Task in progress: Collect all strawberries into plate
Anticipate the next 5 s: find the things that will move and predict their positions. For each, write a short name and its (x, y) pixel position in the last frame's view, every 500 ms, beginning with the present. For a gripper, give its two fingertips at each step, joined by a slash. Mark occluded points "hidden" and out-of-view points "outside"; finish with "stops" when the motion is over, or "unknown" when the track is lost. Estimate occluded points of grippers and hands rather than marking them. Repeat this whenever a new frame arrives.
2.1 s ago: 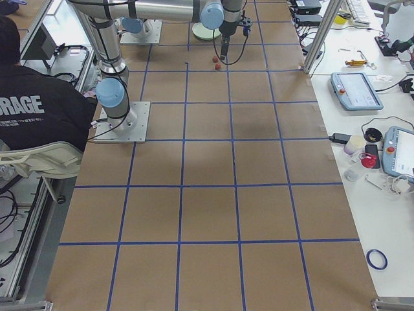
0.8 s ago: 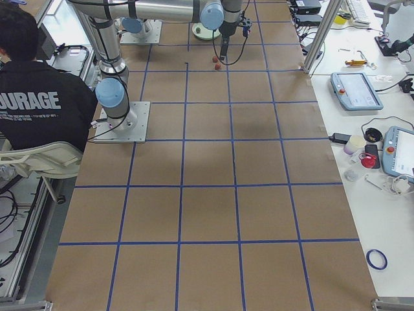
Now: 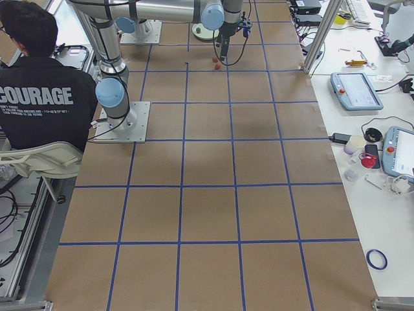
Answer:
robot's left gripper: (221, 37)/(218, 46) (221, 44)/(217, 51) (219, 50)/(215, 56) (216, 54)/(212, 59) (214, 56)/(212, 59) (217, 53)/(216, 55) (218, 38)/(217, 40) (213, 24)/(211, 26) (209, 21)/(207, 23) (212, 17)/(207, 23) (218, 24)/(216, 30)
robot's right gripper: (223, 48)/(222, 60) (223, 49)/(222, 61) (223, 50)/(221, 62) (222, 52)/(221, 64) (222, 52)/(221, 64) (222, 52)/(221, 65) (222, 53)/(220, 65) stops

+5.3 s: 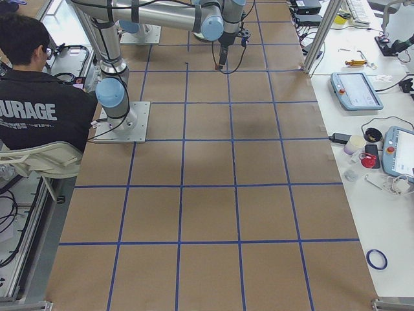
robot's left gripper: (222, 34)/(221, 40) (220, 48)/(221, 53) (217, 57)/(220, 63) (216, 62)/(218, 66) (217, 64)/(217, 66) (222, 52)/(222, 55) (218, 33)/(217, 36) (212, 26)/(210, 29) (214, 23)/(210, 28) (221, 14)/(216, 22) (223, 6)/(221, 15)

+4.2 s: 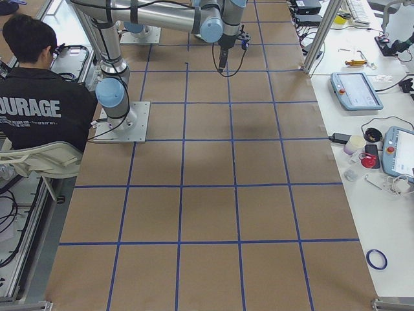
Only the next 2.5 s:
robot's left gripper: (218, 18)/(213, 25) (222, 10)/(218, 19) outside/(222, 8) outside/(221, 3) outside/(219, 8) outside/(220, 7)
robot's right gripper: (221, 60)/(220, 72) (221, 60)/(220, 71) (224, 56)/(223, 66) (223, 50)/(222, 60) (222, 41)/(221, 53) (221, 39)/(220, 51)

